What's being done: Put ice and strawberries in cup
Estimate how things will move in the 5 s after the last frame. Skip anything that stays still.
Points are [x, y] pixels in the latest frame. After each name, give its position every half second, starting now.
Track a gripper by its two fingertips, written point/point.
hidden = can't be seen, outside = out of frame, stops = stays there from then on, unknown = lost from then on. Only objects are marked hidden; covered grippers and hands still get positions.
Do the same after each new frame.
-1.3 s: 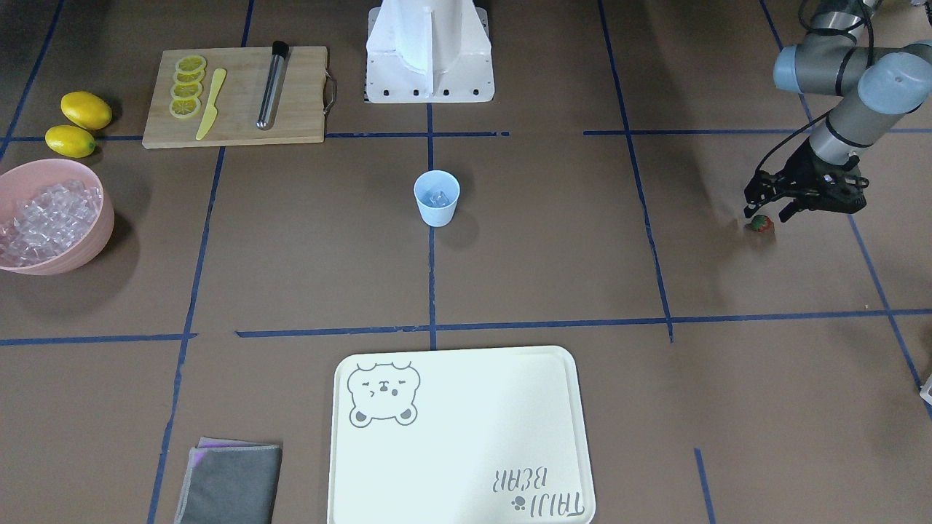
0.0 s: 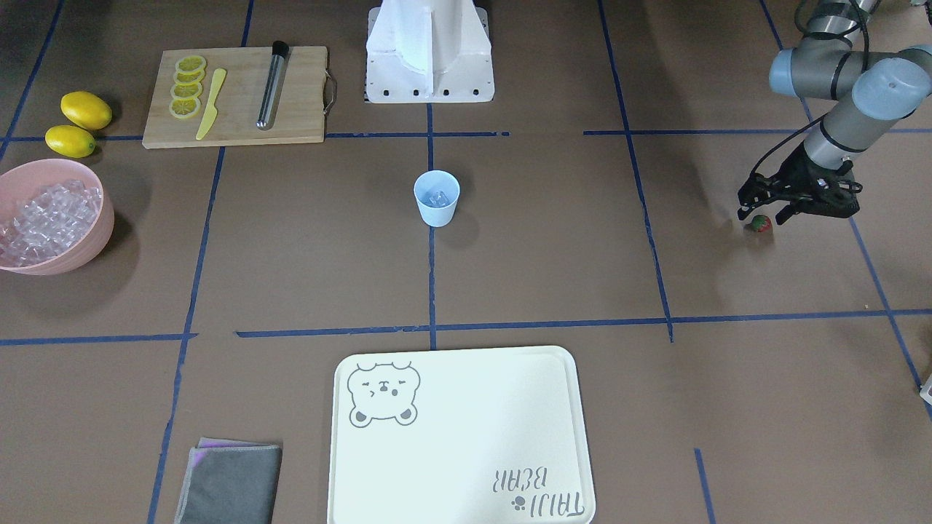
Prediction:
red strawberry: [760, 224] [760, 224] [752, 206] [743, 186] [687, 163] [606, 137] [501, 153] [429, 167] [436, 176] [439, 191] [440, 202]
robot's left gripper: [776, 223]/[741, 219] [770, 223]/[749, 220] [766, 216]/[751, 214] [752, 185]/[735, 183] [700, 153]/[680, 152] [570, 125]/[551, 126] [461, 139]/[443, 141] [432, 168]/[414, 170] [446, 175]/[428, 178] [452, 172]/[423, 176] [465, 164]/[412, 171]

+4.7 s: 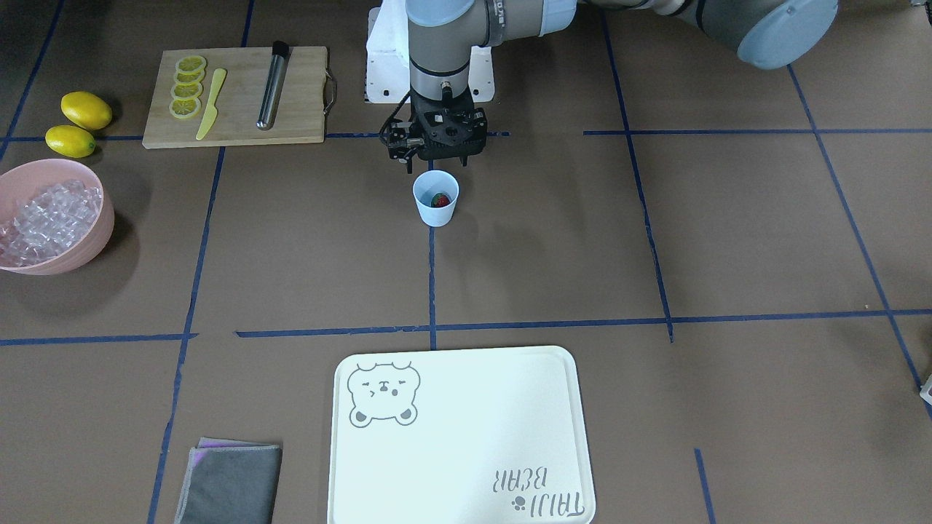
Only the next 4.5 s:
robot's left gripper: [461, 167]/[413, 173] [490, 165]/[437, 167] [629, 186]/[573, 179] [818, 192]/[757, 178] outside/[923, 161] outside stops

